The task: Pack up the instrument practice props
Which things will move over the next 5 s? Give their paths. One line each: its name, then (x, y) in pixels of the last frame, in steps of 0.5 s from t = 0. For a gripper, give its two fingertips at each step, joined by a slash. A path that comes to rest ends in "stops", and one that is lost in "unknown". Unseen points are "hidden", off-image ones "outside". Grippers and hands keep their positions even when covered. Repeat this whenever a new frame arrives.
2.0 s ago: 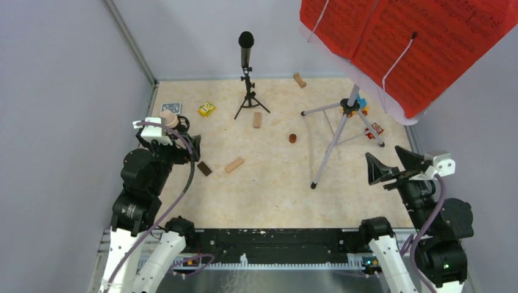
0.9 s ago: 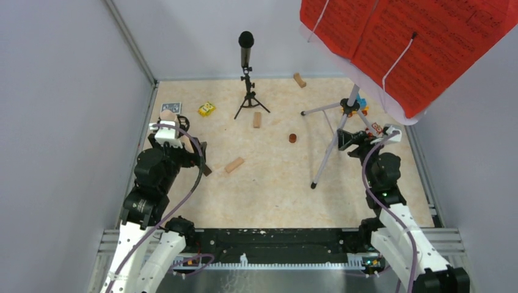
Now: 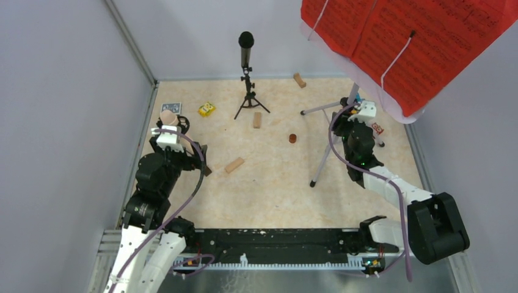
white tripod music stand: (365, 86) (356, 88) (323, 95) (301, 95) (289, 91) stops
red sheet of music: (338, 23) (323, 27) (281, 39) (255, 44) (242, 45) stops
red sheet of music: (427, 45) (423, 44) (390, 45) (364, 43) (348, 40) stops
robot's left gripper: (180, 142)/(206, 144) (180, 141)/(206, 144) (180, 141)/(206, 144) (181, 141)/(207, 144) (182, 141)/(208, 145) (183, 143)/(208, 144) (175, 140)/(201, 138) (183, 146)/(208, 143) (178, 144)/(204, 139) (151, 128)/(182, 124) (71, 106)/(114, 121)
robot's right gripper: (335, 112)/(346, 114) (325, 117)/(335, 115) (302, 131)/(309, 126) (278, 136)/(283, 128) (277, 136)/(281, 128) (299, 131)/(312, 119) (324, 139)/(341, 138) (325, 157)/(345, 162) (324, 163)/(348, 168) (339, 151)/(364, 157) (358, 122)/(384, 112)

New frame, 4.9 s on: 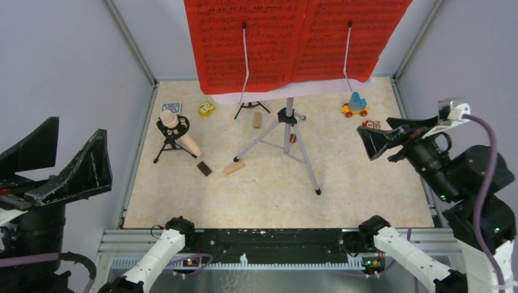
robot's left gripper: (62, 111)/(106, 122) (207, 77)/(232, 100) (236, 85)/(257, 118) (255, 85)/(280, 111) (235, 76)/(262, 101) (238, 79)/(265, 103) (234, 81)/(261, 105) (228, 81)/(255, 105) (234, 84)/(259, 109) (235, 87)/(260, 112) (237, 89)/(262, 113)
robot's right gripper: (358, 125)/(385, 117) (344, 116)/(364, 93) (312, 117)/(324, 92) (304, 87)/(316, 69) (306, 76)/(317, 39) (308, 27)/outside outside outside outside (287, 3)/outside (286, 19)/outside

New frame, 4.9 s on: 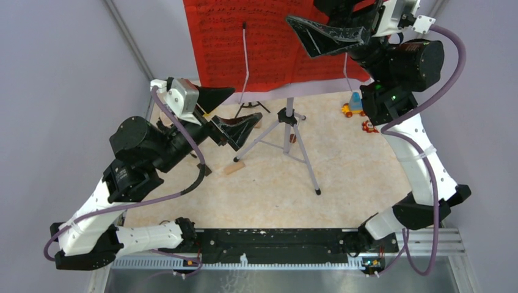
red sheet of music: (244, 45) (244, 45) (244, 45) (245, 45) (245, 45) (245, 45) (247, 46) (253, 47) (285, 52) (317, 66) (336, 115)
robot's left gripper: (237, 89)/(262, 113) (235, 88)/(261, 110) (229, 77)/(257, 95) (228, 70)/(258, 84) (236, 63)/(264, 74) (250, 63)/(265, 68) (253, 62)/(261, 64) (256, 61)/(256, 61) (252, 63)/(253, 63) (248, 65)/(249, 65) (235, 62)/(244, 65)
robot's right gripper: (286, 17)/outside (285, 33)/(293, 15) (281, 37)/(286, 26) (275, 50)/(279, 43) (277, 50)/(278, 49) (281, 51)/(282, 50) (282, 50)/(282, 50) (283, 52)/(283, 52) (306, 59)/(306, 59) (337, 93)/(337, 93) (361, 123)/(361, 123)

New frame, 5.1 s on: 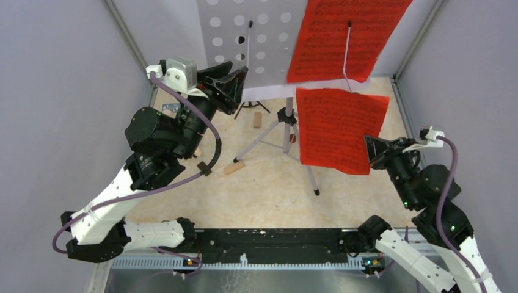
red sheet of music: (340, 130) (343, 148) (351, 148) (360, 155) (363, 159) stops
robot's left gripper: (233, 62)/(247, 66) (229, 64)/(256, 74) (214, 64)/(242, 74) (213, 67)/(246, 79) (218, 47)/(251, 68) (282, 65)/(304, 97) (296, 46)/(318, 88) outside/(340, 40) outside/(349, 23) (309, 2)/(343, 37) (291, 8)/(326, 42)
robot's right gripper: (365, 134)/(365, 134) (358, 146)/(358, 146) (369, 150)/(369, 150) (376, 158)/(377, 161) (388, 135)/(395, 145) (375, 104)/(384, 106) (365, 107)/(379, 96) (355, 119)/(370, 103) (356, 117)/(370, 103) (352, 97)/(364, 84) (354, 77)/(365, 65)

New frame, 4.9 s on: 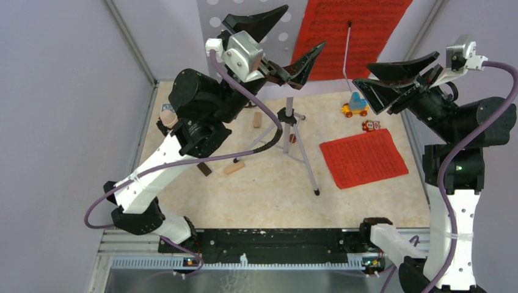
robot's left gripper: (290, 7)/(325, 41) (296, 22)/(329, 50) (302, 37)/(333, 63) (301, 46)/(330, 72) (292, 53)/(321, 77) (287, 51)/(318, 74) (299, 52)/(328, 76) (311, 51)/(337, 80) (311, 47)/(338, 78) (278, 55)/(308, 78) (266, 69)/(293, 78)
robot's right gripper: (354, 77)/(365, 65) (354, 91)/(366, 76) (351, 100)/(363, 84) (350, 103)/(361, 87) (349, 106)/(361, 90) (349, 108)/(361, 91) (349, 109)/(361, 92) stops

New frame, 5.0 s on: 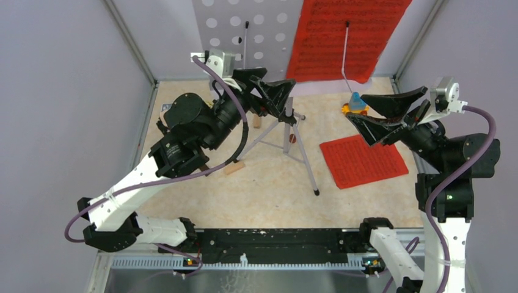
robot's left gripper: (266, 69)/(293, 78) (280, 71)/(308, 80) (284, 81)/(313, 89) (293, 76)/(321, 89) (302, 61)/(329, 82) (311, 50)/(333, 71) (317, 43)/(334, 62) (318, 30)/(331, 43) (325, 37)/(325, 37) stops
robot's right gripper: (347, 111)/(359, 96) (349, 114)/(361, 99) (349, 115)/(362, 100) (349, 115)/(362, 100) (349, 115)/(362, 100) (349, 115)/(362, 100) (350, 115)/(362, 99) (349, 112)/(361, 97) (357, 84)/(371, 72) (352, 53)/(361, 48) (345, 54)/(351, 49)

